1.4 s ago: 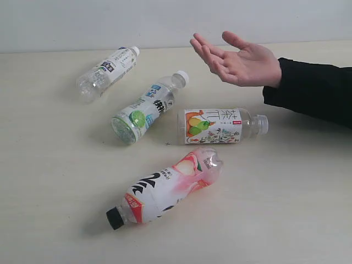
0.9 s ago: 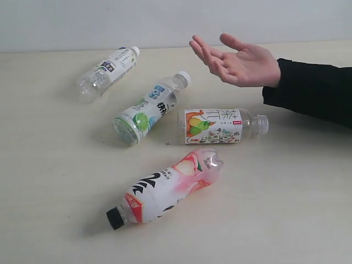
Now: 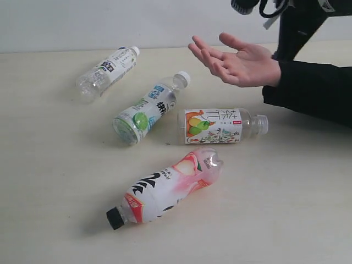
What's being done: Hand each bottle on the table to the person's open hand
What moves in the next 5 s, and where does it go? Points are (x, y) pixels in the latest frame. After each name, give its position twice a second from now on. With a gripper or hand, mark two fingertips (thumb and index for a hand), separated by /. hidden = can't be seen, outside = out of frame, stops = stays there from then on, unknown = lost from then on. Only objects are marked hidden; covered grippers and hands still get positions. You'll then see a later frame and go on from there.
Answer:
pink peach-label bottle with black cap: (167, 188) (167, 188) (167, 188) (170, 183) (184, 157) (198, 132) (259, 54) (254, 48) (230, 63) (230, 64) (228, 61)
person's hand: (221, 36)/(194, 37) (221, 36)/(194, 38) (221, 37)/(194, 39) (221, 38)/(194, 40) (221, 39)/(193, 42) (220, 39)/(193, 43) (218, 42)/(191, 45) (219, 44)/(191, 48) (221, 47)/(191, 52) (222, 47)/(191, 52) (223, 39)/(191, 51)
robot's right gripper: outside (209, 142)/(209, 118) (166, 198)/(151, 153) (174, 212)/(161, 171) (178, 214)/(172, 183) (186, 181)/(187, 145) (246, 32)/(277, 20) (215, 62)/(241, 60) (206, 59)/(247, 56) (207, 49)/(248, 43) (260, 16)/(270, 13)

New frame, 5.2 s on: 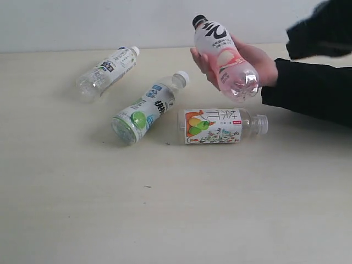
person's hand: (223, 33)/(191, 50) outside outside outside outside outside outside (223, 35)/(185, 45) (223, 41)/(184, 51) (217, 44)/(182, 52) (212, 50)/(179, 57)
robot's right gripper: (292, 52)/(293, 52) outside outside outside outside outside outside outside (349, 46)/(349, 45) (238, 77)/(240, 65) (222, 117)/(223, 85)

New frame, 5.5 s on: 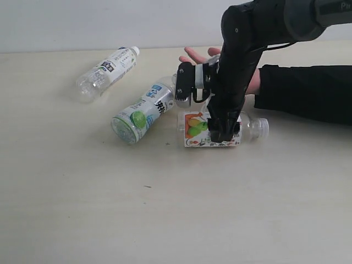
fruit-label tea bottle: (219, 129) (221, 132) (241, 150) (246, 106) (254, 59) (244, 64) (233, 69) (226, 62) (225, 43) hidden hidden
person's hand: (210, 50)/(185, 48) (209, 52)/(186, 49) (210, 52)/(186, 50) (210, 52)/(185, 53) (211, 56)/(184, 59) (214, 55)/(186, 60) (217, 54)/(189, 60) (219, 48)/(190, 58) (219, 37)/(190, 55) outside outside
robot's right gripper: (216, 139)/(217, 110) (216, 147)/(219, 123) (229, 164)/(242, 144) (229, 118)/(253, 101) (233, 64)/(260, 59) (216, 72)/(241, 70) (210, 65)/(245, 60) (245, 41)/(250, 40) (318, 37)/(318, 37) outside outside

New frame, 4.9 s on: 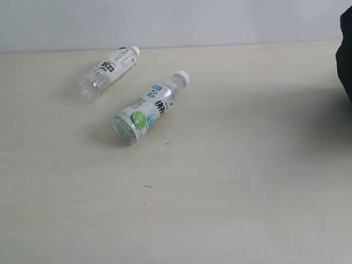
person's hand: outside outside outside outside outside outside (216, 52)/(179, 67) (216, 54)/(180, 71) (216, 58)/(180, 77) (217, 58)/(180, 76) (215, 62)/(179, 76)
robot's right gripper: outside outside outside outside outside outside outside outside outside (303, 161)/(306, 159) (280, 87)/(280, 87)

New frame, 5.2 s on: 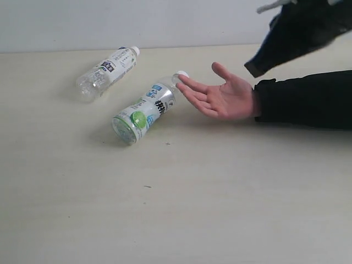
lime-label bottle: (149, 109) (149, 109) (149, 109) (149, 109) (149, 109) (150, 109) (150, 77) (175, 61) (217, 55) (235, 63) (221, 83)
robot's right gripper: (265, 42)/(266, 42) (191, 40)/(191, 40) (174, 93)/(159, 64) (170, 110)/(144, 83) (166, 117)/(141, 92) (162, 115)/(143, 96) (152, 90)/(129, 73) (196, 34)/(187, 2) (233, 44)/(253, 17) (209, 55)/(236, 48) (205, 81)/(232, 76)

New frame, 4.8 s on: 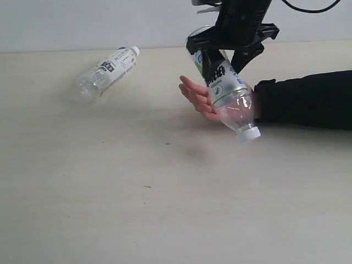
lime-label bottle: (223, 82) (219, 85) (218, 89) (216, 90) (213, 91) (235, 58) (272, 1) hidden hidden hidden hidden
person's hand: (217, 67)/(181, 77) (218, 69)/(182, 79) (218, 69)/(183, 79) (219, 69)/(183, 79) (219, 69)/(183, 80) (235, 43)/(202, 50) (263, 0)/(235, 0) outside outside outside outside
robot's right gripper: (206, 76)/(232, 70) (203, 80)/(229, 74) (202, 84)/(229, 79) (203, 86)/(240, 77) (211, 55)/(243, 44) (281, 29)/(281, 29) outside outside outside stops

